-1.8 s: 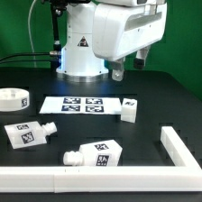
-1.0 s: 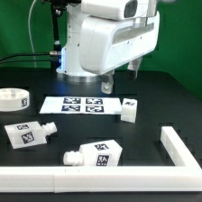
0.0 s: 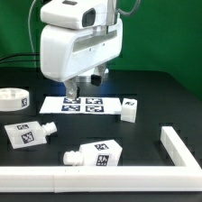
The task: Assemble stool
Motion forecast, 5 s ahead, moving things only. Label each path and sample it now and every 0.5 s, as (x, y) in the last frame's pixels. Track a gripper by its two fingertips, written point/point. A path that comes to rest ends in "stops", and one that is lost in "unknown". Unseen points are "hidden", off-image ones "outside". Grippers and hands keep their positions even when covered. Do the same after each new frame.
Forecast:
white stool leg with tags: (95, 155) (95, 155) (95, 155) (95, 155) (94, 154) (93, 151) (84, 131) (77, 116) (76, 108) (78, 111) (77, 116)
gripper: (74, 96)/(93, 85) (93, 106)/(106, 94) (107, 110)/(113, 99) (107, 138)/(111, 123) (99, 159)/(105, 141) (98, 161)/(104, 144) (84, 139)/(90, 131) (76, 126)/(85, 119) (73, 113)/(84, 108) (74, 116)/(86, 112) (73, 119)/(86, 115)

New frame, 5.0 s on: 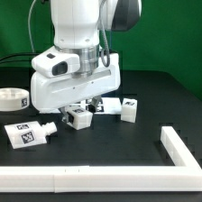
round white stool seat: (9, 99) (9, 99) (9, 99) (9, 99) (9, 99) (9, 99) (9, 99) (10, 99) (22, 98) (41, 95) (59, 93)
gripper: (73, 119)/(86, 115) (54, 100)/(78, 92) (53, 101)/(77, 92) (22, 90)/(46, 81) (11, 94)/(33, 85) outside/(20, 86) outside/(3, 94) outside/(7, 99) (2, 99)/(14, 94) (18, 99)/(31, 95) (36, 96)/(50, 93)

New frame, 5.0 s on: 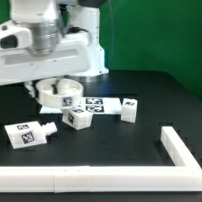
round white stool seat: (59, 93) (69, 99) (94, 114) (116, 131) (129, 142) (137, 148) (145, 153) (148, 155) stops
gripper: (36, 96)/(50, 93) (46, 102)/(61, 100) (76, 120)/(92, 119) (81, 122)/(97, 121) (105, 144)/(123, 144) (112, 152)/(131, 152) (119, 156)/(138, 156) (109, 139)/(147, 139) (113, 131)/(151, 131) (124, 113)/(159, 113) (121, 108)/(155, 109)

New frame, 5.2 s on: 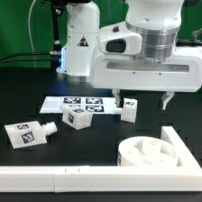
white stool leg with tags: (129, 110) (129, 110) (129, 110) (129, 110) (129, 110) (129, 110) (129, 110) (129, 110) (130, 107) (138, 92) (147, 78)
gripper: (123, 107)/(156, 108) (123, 103)/(155, 106) (118, 109)/(150, 112) (118, 109)/(149, 112) (113, 102)/(143, 107) (114, 105)/(143, 110) (117, 102)/(144, 108) (116, 105)/(142, 111) (123, 104)/(136, 107) (130, 72)/(145, 74) (140, 70)/(157, 71)

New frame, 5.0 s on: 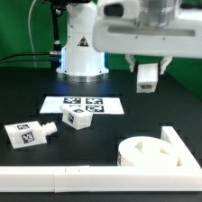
white stool leg with tags: (147, 78) (162, 80) (167, 91) (158, 108) (165, 116) (175, 124) (174, 130) (171, 136) (171, 139) stops
gripper: (140, 70)/(157, 71) (149, 74)/(168, 74) (161, 79)/(179, 79) (148, 99)/(164, 99) (152, 105)/(167, 105) (166, 110)/(180, 110) (164, 118)/(178, 118) (160, 123)/(174, 123) (161, 129)/(175, 129) (155, 129)/(181, 129) (166, 124)/(198, 121)

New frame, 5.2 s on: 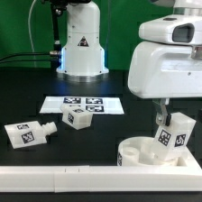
round white stool seat: (148, 155) (148, 155) (148, 155) (148, 155) (148, 155) (148, 154) (147, 153) (146, 151) (147, 151) (148, 152) (148, 154)
white stool leg with tags: (172, 140) (172, 140) (172, 140) (172, 140) (171, 140) (170, 141) (167, 140) (167, 140) (163, 141) (159, 143) (157, 142)
gripper: (167, 124)/(200, 122) (179, 124)/(192, 116) (185, 127)/(179, 116) (192, 141)/(169, 124) (182, 138)/(173, 129) (174, 137)/(177, 131) (169, 135)/(180, 134) (159, 135)/(179, 138) (147, 139)/(169, 146) (150, 138)/(167, 149) (151, 135)/(160, 146)

